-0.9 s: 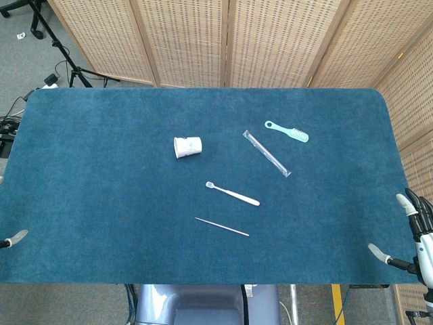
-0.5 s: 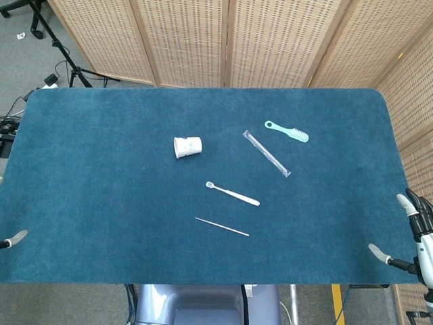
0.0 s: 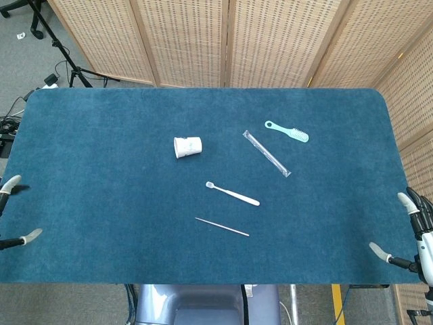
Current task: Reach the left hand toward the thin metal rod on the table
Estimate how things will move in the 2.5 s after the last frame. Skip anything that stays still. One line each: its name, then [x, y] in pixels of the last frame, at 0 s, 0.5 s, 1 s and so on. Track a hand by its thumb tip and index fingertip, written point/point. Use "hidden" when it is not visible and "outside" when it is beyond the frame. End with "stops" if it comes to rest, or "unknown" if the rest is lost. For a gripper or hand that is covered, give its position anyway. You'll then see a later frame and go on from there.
left hand: [42, 230]/[20, 176] [108, 226]/[120, 194] [155, 228]/[181, 209] [177, 234]/[201, 219] [185, 238]/[205, 225] [191, 236]/[209, 223]
right hand: [370, 243]/[398, 193] [378, 241]/[410, 191] [383, 239]/[418, 189] [387, 237]/[424, 187] stops

